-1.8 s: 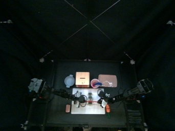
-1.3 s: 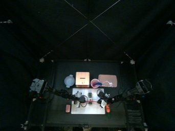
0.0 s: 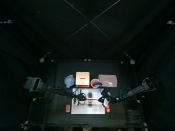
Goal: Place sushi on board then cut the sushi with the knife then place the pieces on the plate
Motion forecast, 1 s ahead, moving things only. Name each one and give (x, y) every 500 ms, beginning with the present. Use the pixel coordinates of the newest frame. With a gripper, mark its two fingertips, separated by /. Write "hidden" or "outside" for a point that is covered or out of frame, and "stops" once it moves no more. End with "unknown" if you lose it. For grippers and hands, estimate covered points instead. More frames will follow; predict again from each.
red plastic knife: (93, 100) (96, 96) (98, 92)
right gripper: (98, 99)/(98, 100) (101, 97)/(100, 98) (103, 95)/(102, 96)

